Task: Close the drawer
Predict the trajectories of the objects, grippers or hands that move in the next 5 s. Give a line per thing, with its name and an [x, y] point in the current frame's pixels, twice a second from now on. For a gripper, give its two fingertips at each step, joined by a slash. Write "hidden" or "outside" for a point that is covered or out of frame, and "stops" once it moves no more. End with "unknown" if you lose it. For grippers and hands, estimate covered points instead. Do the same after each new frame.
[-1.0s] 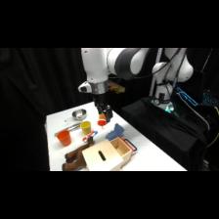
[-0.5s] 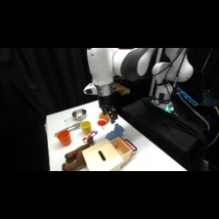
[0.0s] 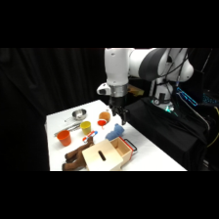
wooden drawer with red front and black handle: [120, 152] [120, 152] [120, 152] [120, 152] [120, 152] [120, 152] [120, 152] [120, 152] [120, 152] [118, 154] [110, 157]
gripper: [114, 115]/[123, 124] [118, 121]/[128, 130] [121, 124]/[130, 133] [122, 128]/[131, 137] [120, 130]/[128, 140] [121, 132]/[129, 142] [122, 133]/[129, 143] [122, 135]/[129, 145] [122, 138]/[130, 148] [120, 140]/[128, 151] [111, 139]/[119, 150]

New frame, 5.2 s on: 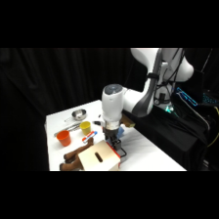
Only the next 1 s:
gripper: [107, 139]/[114, 150] [105, 139]/[113, 150] [105, 131]/[115, 142]

